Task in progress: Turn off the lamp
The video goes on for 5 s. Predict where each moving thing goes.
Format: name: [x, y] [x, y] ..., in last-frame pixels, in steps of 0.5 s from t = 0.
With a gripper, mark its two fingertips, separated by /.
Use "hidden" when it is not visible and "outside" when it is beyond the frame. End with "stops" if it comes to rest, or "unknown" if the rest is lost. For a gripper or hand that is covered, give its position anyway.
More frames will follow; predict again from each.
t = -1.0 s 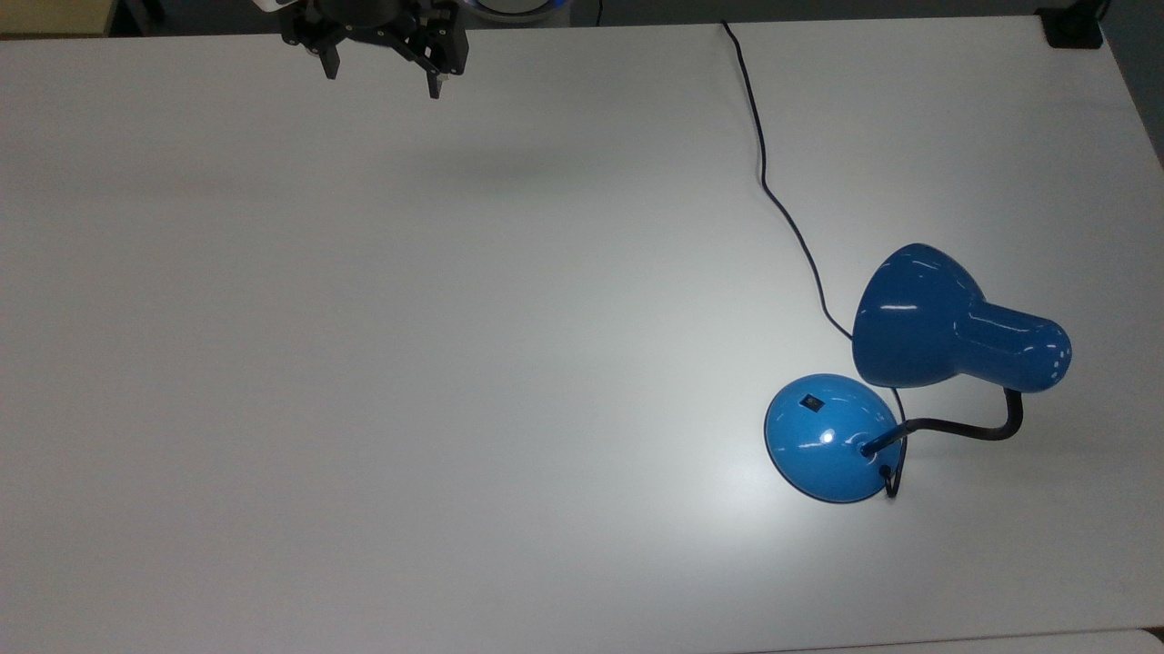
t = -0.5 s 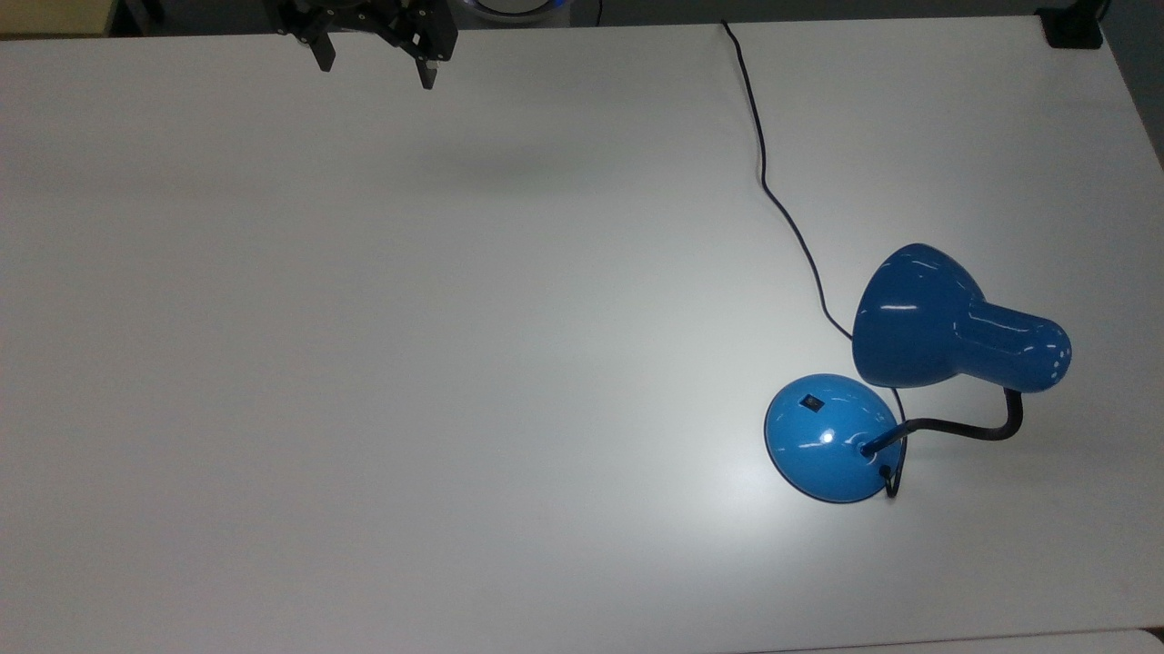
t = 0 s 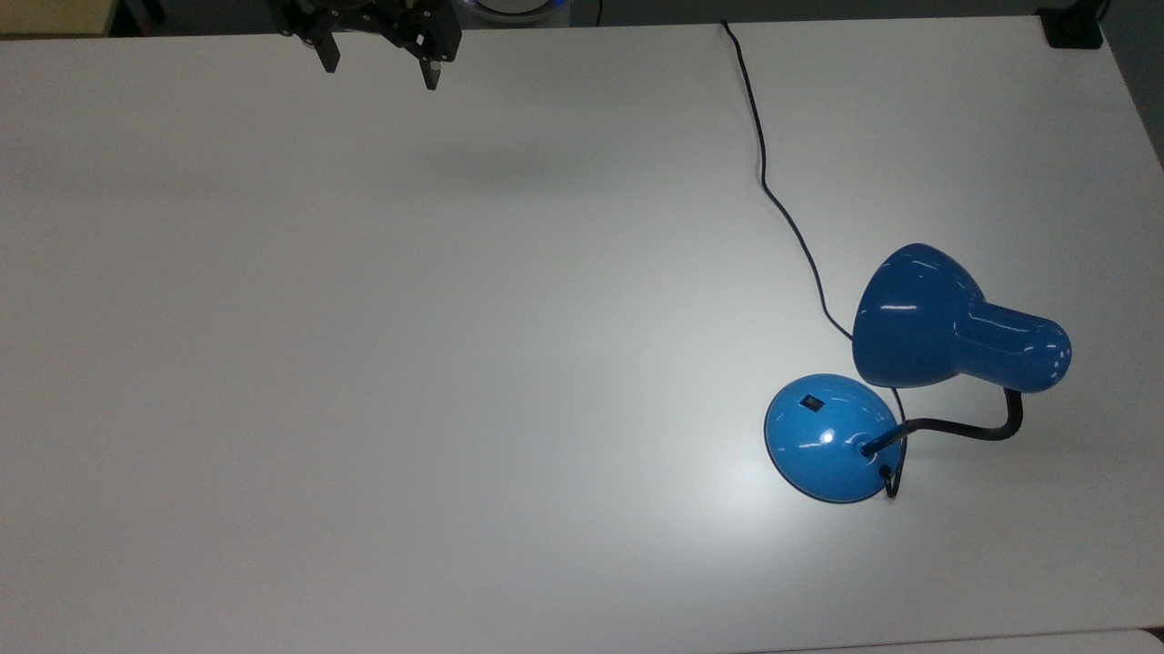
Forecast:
gripper: [338, 63]/[429, 80] [384, 90]/[422, 91] [499, 152]/[500, 151] [630, 264]/[631, 264] [710, 333]/[711, 333] [785, 364]/[786, 364] [802, 393]/[803, 392] [812, 392]/[813, 391] [804, 395]/[805, 394] [805, 396]/[805, 396] [744, 358]/[745, 358]

